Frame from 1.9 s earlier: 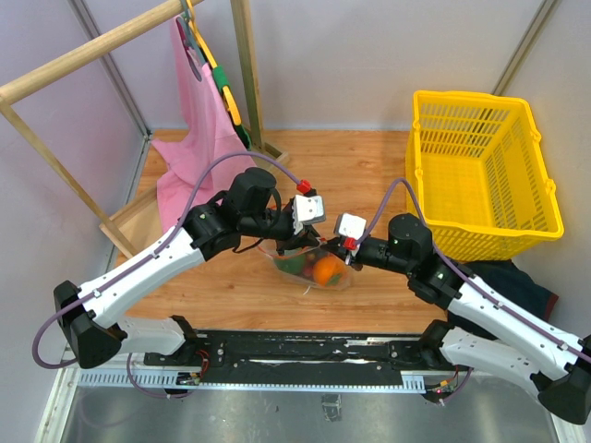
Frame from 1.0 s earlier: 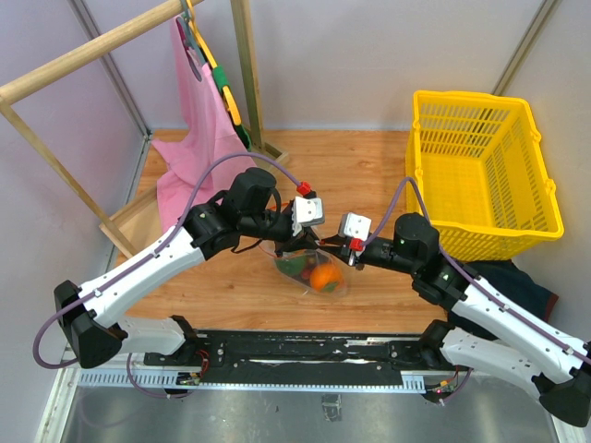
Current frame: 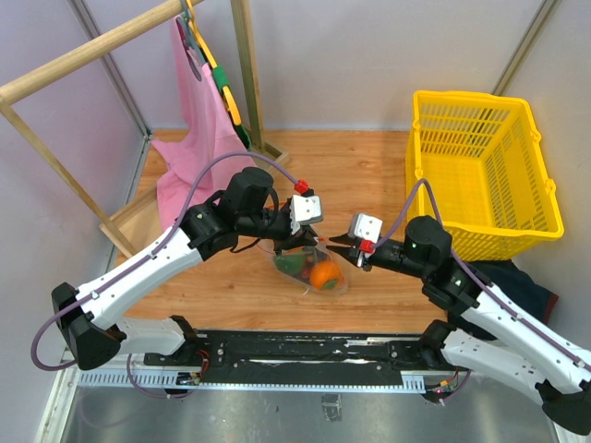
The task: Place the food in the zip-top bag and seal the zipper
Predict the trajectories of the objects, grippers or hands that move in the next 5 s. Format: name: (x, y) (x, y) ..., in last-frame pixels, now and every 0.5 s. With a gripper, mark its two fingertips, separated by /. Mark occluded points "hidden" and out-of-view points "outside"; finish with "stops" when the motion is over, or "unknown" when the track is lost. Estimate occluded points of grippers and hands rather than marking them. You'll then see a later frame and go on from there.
robot's right gripper: (327, 245)/(329, 239) (316, 245)/(318, 240) (319, 242)/(319, 242) (320, 242)/(320, 241) (323, 241)/(323, 240) (326, 239)/(326, 239) (315, 249)/(318, 238) (317, 242)/(318, 242) stops

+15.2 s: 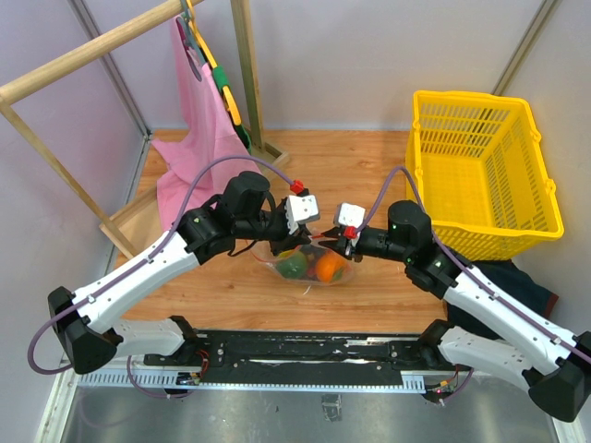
clear zip-top bag of fruit: (306, 258) (307, 260) (303, 257) (303, 254) (306, 257) (307, 258) (304, 257) (307, 256) (315, 254) (321, 249) (321, 244)
robot's left gripper: (311, 239)/(311, 241) (313, 242)/(314, 244) (311, 234)/(312, 236) (303, 232)/(303, 234) (308, 238)/(309, 240) (309, 240)/(310, 242) (310, 234)/(311, 236) (301, 235)/(301, 237) (292, 237)/(292, 239) (282, 238)/(283, 239) (273, 237)/(274, 238)
robot's right gripper: (319, 242)/(320, 235) (314, 241)/(314, 241) (325, 234)/(325, 233) (335, 225)/(335, 224) (318, 243)/(323, 224) (312, 238)/(313, 235) (323, 232)/(324, 231) (335, 225)/(336, 225) (348, 220)/(348, 219) (360, 212)/(361, 211) (363, 206)/(363, 205)

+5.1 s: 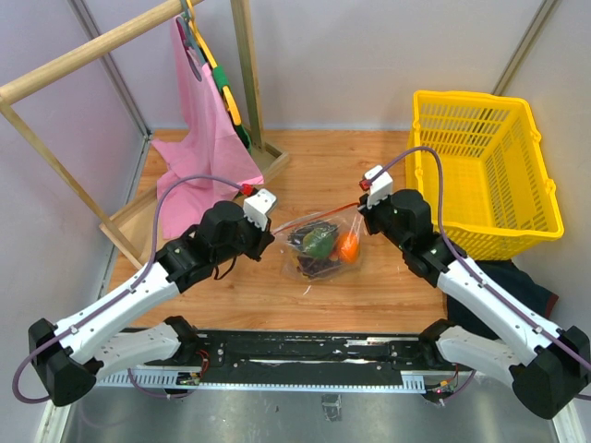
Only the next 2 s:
clear zip-top bag of fruit: (320, 244) (320, 237) (317, 227) (317, 218) (318, 214)
robot's left gripper: (272, 235)/(273, 236) (276, 230)/(278, 230) (277, 226)/(285, 228) (227, 209)/(253, 213) (198, 215)/(229, 220)
robot's right gripper: (361, 204)/(362, 204) (356, 202)/(370, 194) (388, 202)/(427, 187) (430, 214)/(476, 209) (444, 221)/(490, 221)

